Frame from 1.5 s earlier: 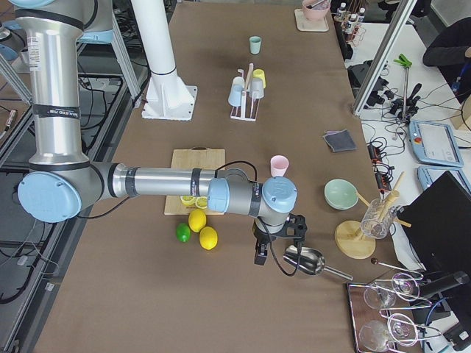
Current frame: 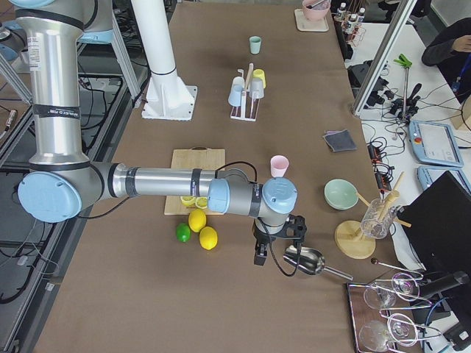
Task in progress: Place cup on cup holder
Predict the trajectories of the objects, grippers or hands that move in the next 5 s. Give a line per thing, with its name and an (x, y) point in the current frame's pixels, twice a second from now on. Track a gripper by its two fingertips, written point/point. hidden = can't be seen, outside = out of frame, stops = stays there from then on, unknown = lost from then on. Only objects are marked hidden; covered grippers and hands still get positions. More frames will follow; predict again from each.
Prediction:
robot's left gripper: (246, 12)/(244, 17) (246, 12)/(243, 17) (249, 12)/(246, 17) (264, 14)/(261, 20) (272, 24)/(269, 30) (274, 22)/(270, 29) (275, 25)/(269, 33) (272, 34)/(267, 41) (269, 46)/(264, 53) (265, 54)/(260, 60) (264, 55)/(257, 60)
robot's right gripper: (261, 234)/(258, 259) (261, 234)/(258, 259) (261, 233)/(258, 259) (262, 233)/(259, 258) (264, 231)/(261, 257) (282, 206)/(286, 229) (298, 179)/(303, 199) (310, 167)/(315, 185) (316, 160)/(321, 177) (313, 153)/(317, 169) (298, 154)/(303, 170)

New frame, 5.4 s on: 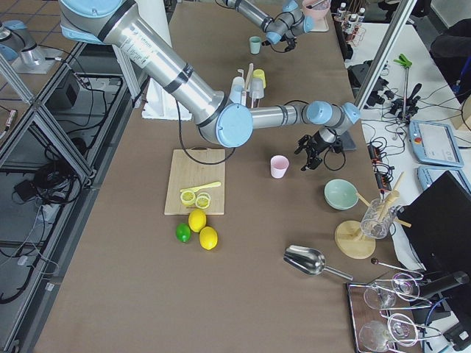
pink cup: (279, 166) (279, 166) (279, 166) (279, 166) (279, 166) (279, 166) (279, 166) (279, 166) (279, 167) (280, 166) (291, 153)
mint green cup: (255, 45) (255, 45) (255, 45) (255, 45) (255, 45) (259, 44) (265, 42) (271, 40) (276, 37) (278, 33) (274, 29)
robot's left gripper: (261, 55)/(254, 59) (257, 58)/(251, 63) (254, 59)/(248, 64) (251, 59)/(244, 64) (249, 58)/(242, 63) (248, 58)/(243, 62) (252, 55)/(246, 59) (264, 52)/(259, 56) (270, 51)/(266, 55) (271, 48)/(266, 52) (269, 40)/(263, 43)
robot's right gripper: (295, 155)/(301, 170) (294, 156)/(300, 172) (288, 159)/(295, 174) (285, 158)/(291, 173) (280, 160)/(287, 175) (275, 163)/(283, 178) (275, 162)/(283, 176) (273, 163)/(282, 177) (271, 165)/(280, 179) (272, 167)/(278, 178) (283, 156)/(289, 167)

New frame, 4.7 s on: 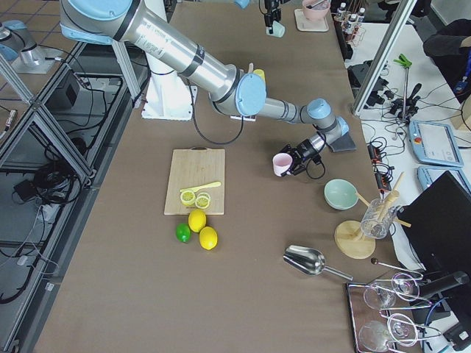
pink cup: (282, 164) (296, 148) (308, 132) (310, 116) (303, 115) (297, 114) (291, 113) hidden hidden hidden hidden
mint green cup: (276, 29) (274, 29) (271, 29) (259, 33) (250, 42) (242, 50) (236, 57) (239, 58) (242, 59) stops
robot's left gripper: (269, 45)/(264, 48) (270, 40)/(264, 43) (267, 43)/(261, 47) (256, 46)/(251, 50) (241, 59)/(235, 62) (235, 69)/(228, 73) (237, 69)/(230, 73) (241, 70)/(234, 75) (242, 71)/(236, 76) stops
robot's right gripper: (274, 165)/(281, 175) (288, 151)/(295, 161) (302, 134)/(310, 145) (305, 118)/(314, 129) (297, 109)/(307, 118) (294, 112)/(304, 121) (291, 104)/(302, 112) (286, 92)/(296, 100) (282, 85)/(292, 94) (277, 74)/(287, 82) (269, 69)/(279, 77)

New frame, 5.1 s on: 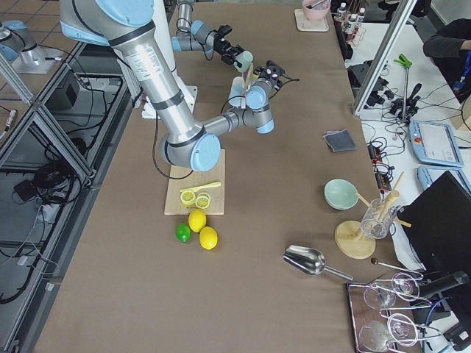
mint green cup: (244, 61) (244, 62) (243, 63) (241, 71) (239, 75) stops
robot's left gripper: (243, 72)/(237, 77) (243, 73)/(237, 78) (243, 74)/(237, 79) (243, 73)/(234, 80) (244, 71)/(236, 77) (256, 66)/(247, 73) (269, 61)/(262, 67) (272, 50)/(269, 57) (269, 35)/(271, 42) (266, 26)/(269, 32) (261, 16)/(263, 21)
robot's right gripper: (267, 69)/(277, 76) (259, 69)/(270, 76) (260, 71)/(271, 78) (261, 73)/(272, 80) (259, 74)/(270, 81) (256, 75)/(267, 82) (255, 77)/(266, 84) (255, 77)/(267, 85) (260, 75)/(275, 85) (278, 82)/(293, 92) (304, 105)/(317, 119)

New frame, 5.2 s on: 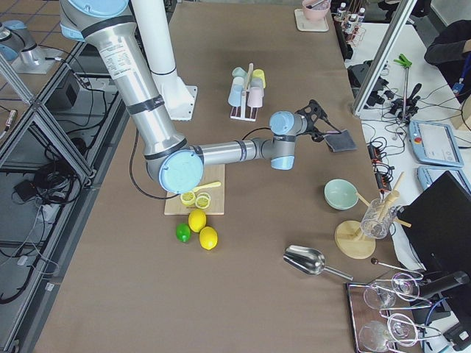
robot's left gripper: (259, 13)/(262, 17) (263, 9)/(265, 14) (266, 11)/(267, 16) (265, 13)/(265, 18) (256, 14)/(256, 19) (254, 14)/(254, 19) (253, 14)/(253, 19) (252, 12)/(252, 17) (250, 11)/(250, 16) stops
robot's right gripper: (310, 118)/(322, 133) (314, 132)/(322, 149) (303, 144)/(306, 161) (288, 162)/(289, 179) (273, 182)/(272, 201) (258, 202)/(255, 226) (259, 228)/(257, 254) (261, 229)/(260, 255) stops

